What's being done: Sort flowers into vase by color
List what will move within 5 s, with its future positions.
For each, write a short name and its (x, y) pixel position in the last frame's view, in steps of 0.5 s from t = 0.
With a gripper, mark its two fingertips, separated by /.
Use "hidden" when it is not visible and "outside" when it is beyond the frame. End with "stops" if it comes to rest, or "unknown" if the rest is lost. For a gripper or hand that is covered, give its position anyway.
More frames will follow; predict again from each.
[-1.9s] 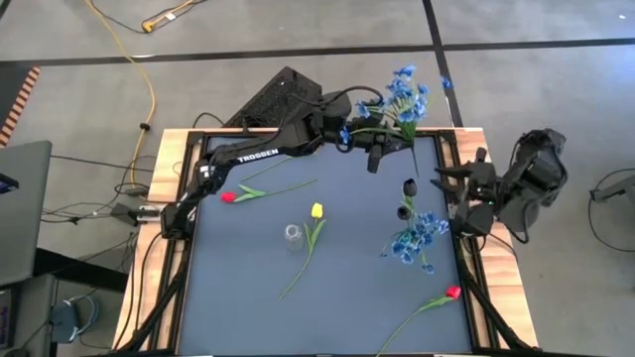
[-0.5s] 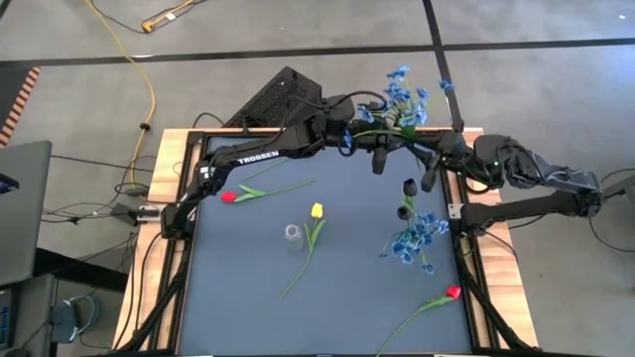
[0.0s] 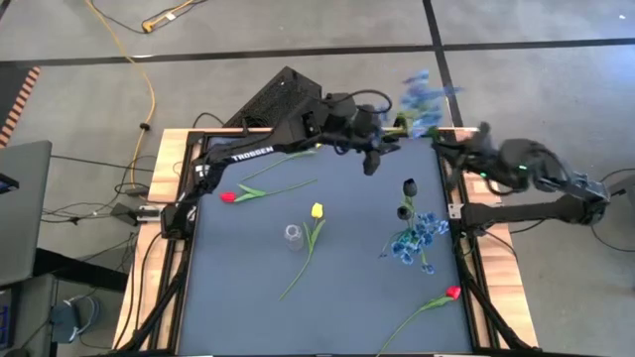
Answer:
blue flower bunch: (425, 107) (440, 129) (426, 148) (412, 167) (415, 172) (423, 174) (423, 180) (412, 196) (398, 216) (391, 219) (384, 221)
black tulip: (410, 203) (410, 203) (410, 203) (410, 203) (410, 203) (410, 203) (410, 202) (407, 211) (402, 228) stops
black tulip: (405, 218) (405, 218) (405, 218) (405, 218) (405, 218) (405, 218) (405, 214) (405, 218) (405, 238) (411, 235) (413, 231)
robot's left gripper: (397, 139)/(398, 145) (370, 155)/(371, 161) (353, 176)/(353, 179) (340, 194)/(340, 195) (344, 199)/(344, 200) (344, 201)/(344, 201) (344, 200)/(344, 201) (344, 200)/(344, 201) (344, 200)/(344, 201) (344, 202)/(344, 203) (340, 198)/(340, 199)
robot's right gripper: (431, 144)/(432, 143) (432, 166)/(433, 165) (414, 188)/(414, 187) (412, 205)/(412, 204) (412, 207)/(412, 206) (416, 207)/(416, 206) (414, 212)/(414, 211) (411, 218)/(412, 214) (412, 234)/(412, 225) (421, 233)/(421, 225) (438, 226)/(438, 220)

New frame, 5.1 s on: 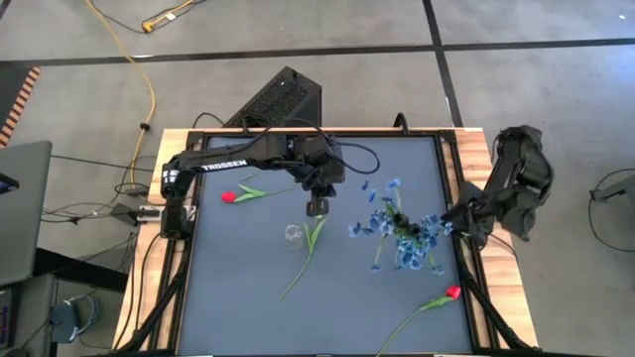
blue flower bunch: (383, 222) (383, 222) (383, 222) (383, 222) (383, 222) (386, 220) (392, 215) stops
robot's left gripper: (334, 193)/(334, 194) (312, 179)/(312, 180) (301, 197)/(301, 198) (293, 204)/(293, 205) stops
robot's right gripper: (441, 224)/(441, 218) (453, 185)/(451, 177) (442, 197)/(441, 188) (386, 209)/(385, 200) (352, 218)/(351, 210) (363, 219)/(361, 211) (376, 196)/(377, 189) (396, 193)/(397, 186) (396, 193)/(398, 186) (401, 188)/(403, 181) (407, 152)/(410, 145)

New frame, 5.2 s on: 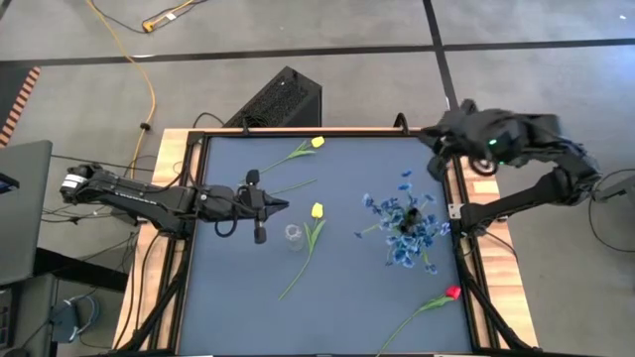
yellow tulip: (288, 158) (288, 158) (288, 158) (288, 158) (288, 158) (287, 160) (298, 136) (265, 161) (274, 188) (289, 202) (299, 206)
robot's left gripper: (289, 203)/(289, 204) (274, 181)/(275, 183) (271, 154)/(274, 158) (277, 159)/(280, 163) (276, 166)/(278, 170) (276, 167)/(276, 168) (286, 146)/(286, 146) (266, 169)/(266, 169) (282, 208)/(282, 208) (296, 214)/(296, 214) (299, 214)/(299, 214)
robot's right gripper: (416, 137)/(421, 131) (420, 140)/(424, 134) (412, 152)/(416, 146) (411, 152)/(415, 146) stops

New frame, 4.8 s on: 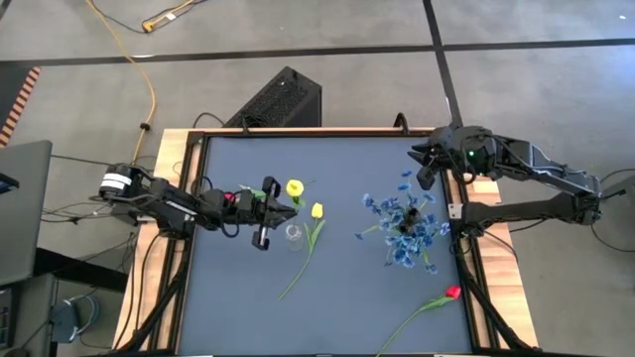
yellow tulip: (296, 204) (305, 208) (311, 215) (309, 219) (306, 222) stops
yellow tulip: (308, 248) (308, 248) (308, 248) (308, 248) (308, 248) (308, 248) (308, 248) (307, 248) (307, 248) (312, 256) (323, 259)
robot's left gripper: (297, 213)/(297, 213) (302, 216)/(302, 216) (304, 216)/(304, 220) (290, 212)/(290, 218) (276, 241)/(275, 247) (295, 273)/(296, 278) (304, 275)/(306, 279) (300, 269)/(303, 273) (301, 269)/(305, 275) (294, 274)/(294, 275) (297, 275)/(297, 275)
robot's right gripper: (407, 154)/(411, 148) (407, 154)/(411, 148) (407, 154)/(411, 148) (408, 155)/(412, 149) (408, 156)/(411, 150) (409, 160)/(413, 155) (410, 170)/(413, 164) stops

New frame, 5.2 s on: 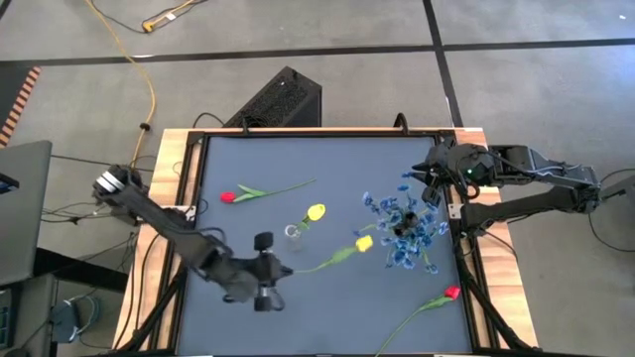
yellow tulip: (328, 259) (328, 247) (295, 190) (310, 185) (311, 174) (304, 151) (324, 133) (335, 134) (340, 143) (339, 149) (335, 154)
robot's left gripper: (292, 274)/(292, 274) (285, 262)/(285, 262) (271, 217)/(271, 217) (285, 212)/(285, 212) (298, 208)/(298, 208) (286, 188)/(286, 188) (308, 175)/(308, 175) (313, 173)/(313, 173) (314, 173)/(314, 173) (318, 170)/(320, 177) (326, 172)/(328, 185)
robot's right gripper: (409, 175)/(412, 169) (409, 175)/(412, 169) (409, 175)/(412, 169) (409, 175)/(412, 169) (409, 175)/(412, 169) (375, 166)/(376, 158) (333, 170)/(332, 158) (321, 183)/(317, 163) (316, 169)/(316, 162) (320, 168)/(320, 167) (319, 174)/(319, 173)

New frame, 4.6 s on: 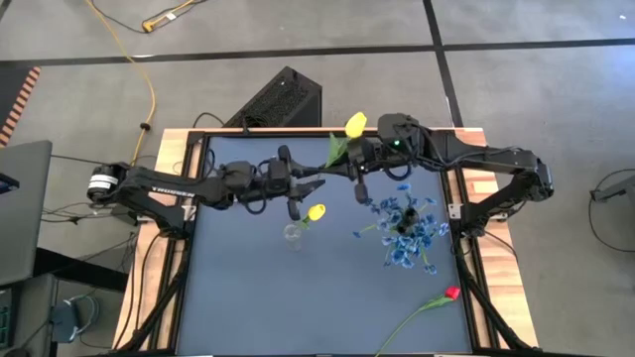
yellow tulip: (338, 150) (334, 155) (333, 152) (296, 152) (281, 178) (289, 189) (294, 197) (297, 202) stops
robot's left gripper: (323, 170)/(325, 179) (326, 172)/(328, 185) (327, 177)/(327, 178) (286, 171)/(286, 171) (281, 207)/(281, 207) (290, 216)/(290, 216) (293, 218)/(294, 219) (291, 216)/(292, 224) (261, 197)/(265, 204) (266, 182)/(270, 189) (269, 194)/(271, 200)
robot's right gripper: (319, 169)/(319, 168) (319, 174)/(318, 173) (320, 178)/(319, 169) (354, 178)/(354, 160) (356, 191)/(354, 173) (355, 189)/(353, 171) (356, 190)/(354, 172) (357, 190)/(355, 173) (355, 193)/(353, 175) stops

